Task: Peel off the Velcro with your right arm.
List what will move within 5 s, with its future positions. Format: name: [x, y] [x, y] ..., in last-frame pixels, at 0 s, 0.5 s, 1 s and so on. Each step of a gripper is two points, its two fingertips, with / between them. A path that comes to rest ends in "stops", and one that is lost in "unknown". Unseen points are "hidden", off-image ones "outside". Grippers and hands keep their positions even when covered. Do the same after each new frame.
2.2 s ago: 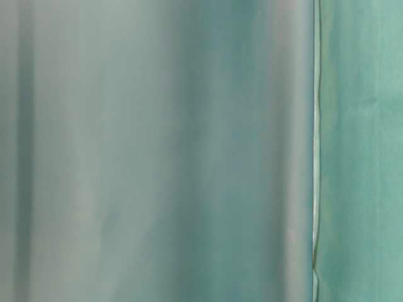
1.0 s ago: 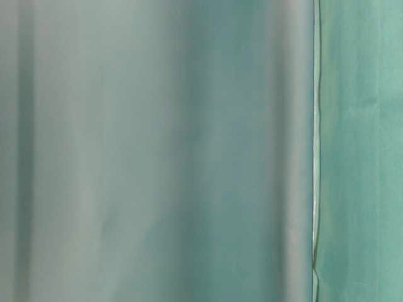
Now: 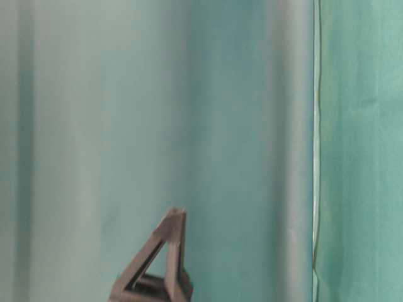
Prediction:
black Velcro strap: hidden hidden hidden hidden hidden hidden hidden hidden [337, 143] [243, 164] [186, 181]
left gripper: [178, 209]/[183, 211] [221, 194]/[224, 195] [265, 180]/[264, 179] [309, 165]/[305, 163] [368, 148]/[361, 147] [402, 137]/[397, 138] [402, 135]/[402, 136] [396, 137]/[395, 137] [345, 145]/[340, 143] [251, 165]/[247, 163] [193, 181]/[191, 181]

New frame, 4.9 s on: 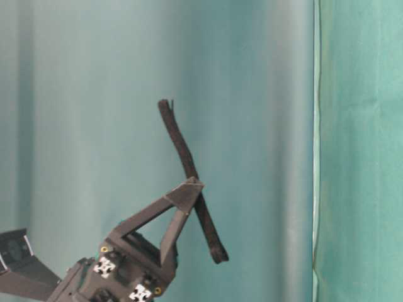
black Velcro strap: [192, 181] [163, 184] [138, 214] [140, 231] [142, 232] [144, 233] [145, 234] [147, 236] stops
left gripper: [200, 182]/[196, 181] [166, 181]/[171, 185] [137, 209]/[148, 212] [136, 226]/[149, 229] [139, 228]/[152, 230] [141, 228]/[154, 230] [142, 229]/[155, 231] [146, 230]/[159, 232] stops
right gripper: outside [88, 16]/[127, 2] [99, 59]/[141, 48] [103, 102]/[145, 99] [104, 137]/[146, 139] [104, 154]/[146, 159] [106, 159]/[149, 164] [110, 172]/[155, 176] [118, 175]/[158, 178] [116, 176]/[151, 179] [116, 177]/[130, 177]

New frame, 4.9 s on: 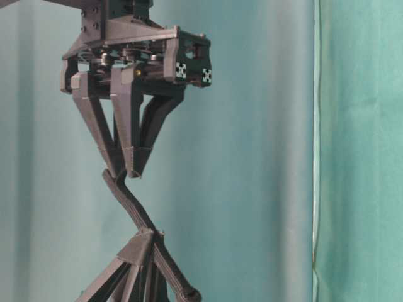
black Velcro strap: [150, 236] [152, 238] [151, 238] [150, 235] [149, 233] [146, 234] [143, 237] [145, 238] [145, 238] [145, 240] [141, 242]
left gripper: [148, 230]/[161, 233] [150, 233]/[162, 235] [150, 233]/[162, 235] [148, 233]/[161, 235] [147, 232]/[159, 235] [143, 231]/[156, 234] [137, 230]/[150, 233] [134, 230]/[148, 233] [133, 231]/[147, 233] [133, 237]/[145, 238] [129, 243]/[142, 243]
right gripper: [117, 177]/[134, 177] [110, 177]/[117, 177] [113, 175]/[120, 176] [128, 174]/[134, 175] [140, 183]/[146, 183] [145, 195]/[151, 196] [156, 214]/[162, 215] [165, 235]/[171, 235] [171, 253]/[178, 252] [176, 255]/[183, 254] [176, 252]/[182, 251]

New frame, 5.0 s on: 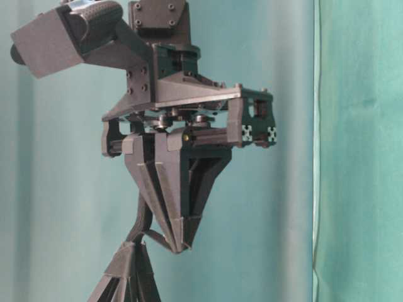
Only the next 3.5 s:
black Velcro strap: [141, 242] [129, 239] [126, 240] [121, 240] [117, 246] [116, 246] [111, 242] [125, 249]
left gripper: [129, 243]/[142, 244] [116, 242]/[128, 242] [111, 241]/[123, 242] [110, 242]/[122, 242] [103, 242]/[116, 242] [101, 242]/[114, 242] [101, 243]/[114, 243] [121, 254]/[133, 254]
right gripper: [176, 252]/[182, 251] [163, 247]/[169, 246] [158, 261]/[165, 260] [168, 284]/[174, 283] [199, 300]/[205, 299] [206, 301]/[214, 301] [218, 286]/[242, 291] [189, 228]/[230, 233]

